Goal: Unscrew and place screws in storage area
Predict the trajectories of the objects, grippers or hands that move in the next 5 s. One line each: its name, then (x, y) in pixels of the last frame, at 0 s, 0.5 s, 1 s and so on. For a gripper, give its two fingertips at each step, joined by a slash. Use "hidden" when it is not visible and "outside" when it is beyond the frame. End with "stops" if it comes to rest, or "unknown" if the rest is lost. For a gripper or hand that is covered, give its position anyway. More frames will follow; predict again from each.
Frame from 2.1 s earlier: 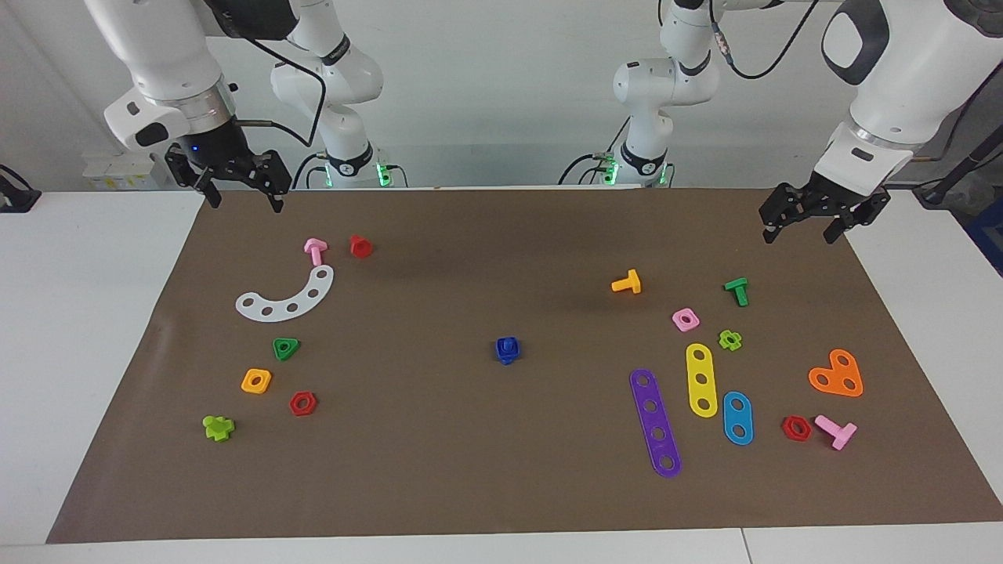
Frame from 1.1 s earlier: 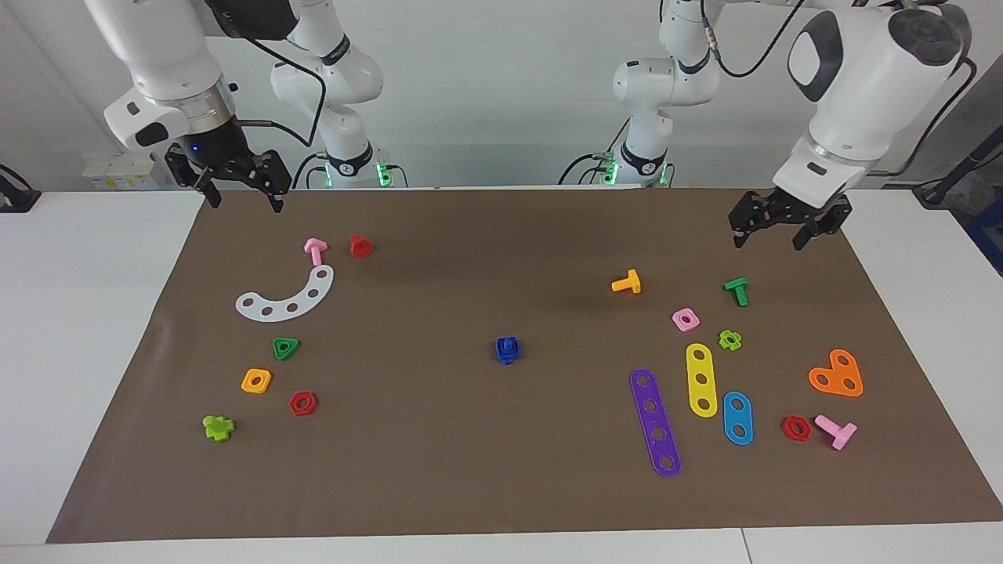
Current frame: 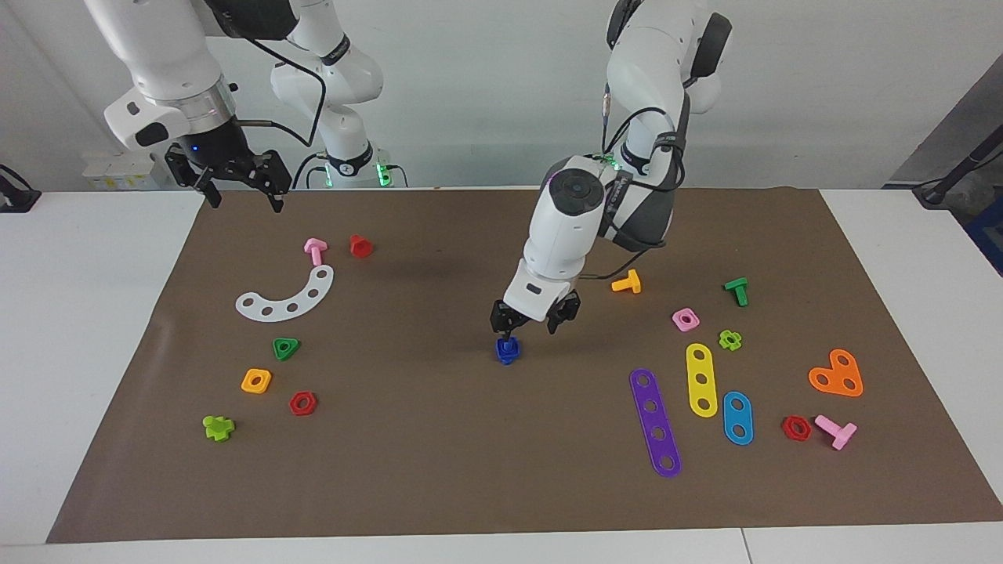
blue square nut: (506, 346) (506, 346) (506, 346) (506, 346) (506, 346) (508, 346) (512, 347) (561, 353) (616, 353) (644, 348) (638, 354)
robot's left gripper: (507, 337)/(550, 329) (494, 351)/(533, 343) (494, 353)/(534, 350) (489, 348)/(524, 348) (494, 349)/(521, 350) (497, 350)/(518, 350) (502, 348)/(524, 348) (530, 347)/(553, 346) (634, 348)/(657, 348) (630, 350)/(656, 352) (640, 346)/(684, 348)

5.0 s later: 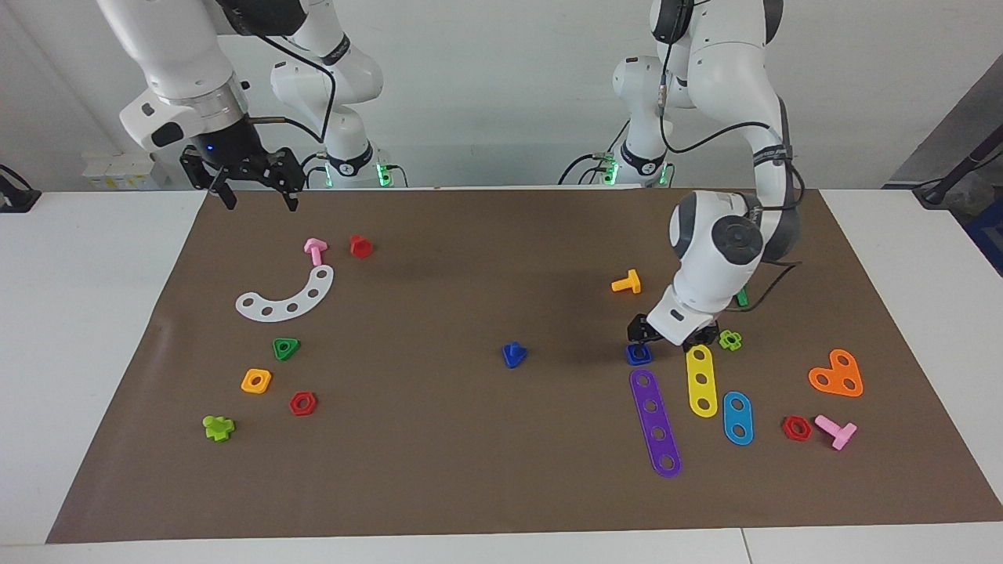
blue triangle-head screw: (514, 354) (514, 354) (514, 354) (514, 354) (514, 354) (514, 354) (496, 356) (407, 353) (342, 345) (321, 348) (321, 348)
robot's left gripper: (637, 347)/(681, 348) (725, 312)/(775, 310) (748, 254)/(802, 251) (745, 249)/(799, 247) (740, 249)/(794, 247) (754, 249)/(807, 245) stops
robot's right gripper: (232, 205)/(290, 207) (348, 247)/(402, 246) (481, 310)/(527, 309) (498, 347)/(533, 346) (501, 348)/(523, 347) (506, 350)/(522, 349) (505, 352)/(514, 352) (379, 340)/(389, 340) (311, 342)/(320, 342) stops

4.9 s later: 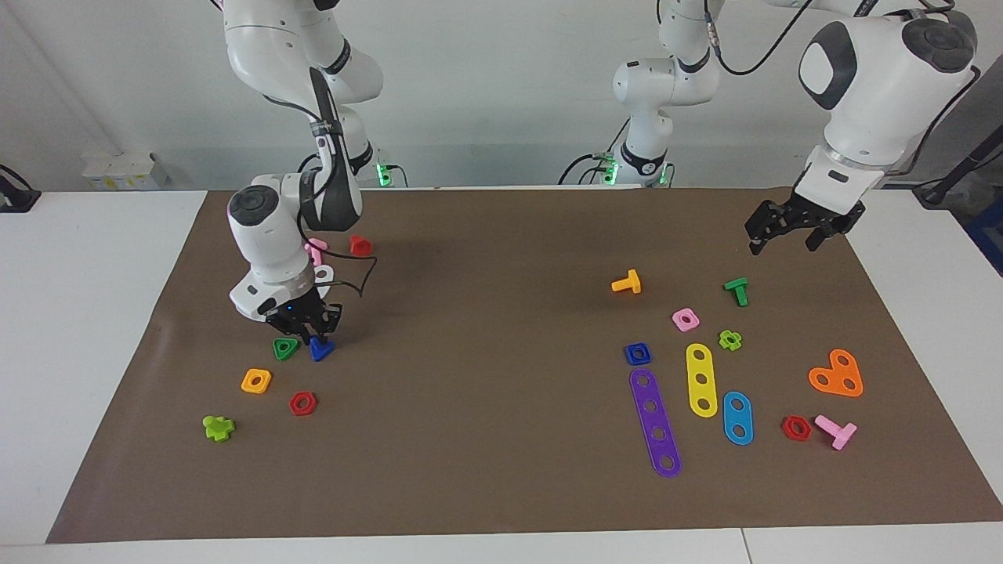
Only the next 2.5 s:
robot's right gripper: (309, 342)/(323, 342) (273, 333)/(321, 333) (230, 245)/(284, 247) (208, 204)/(265, 208) stops

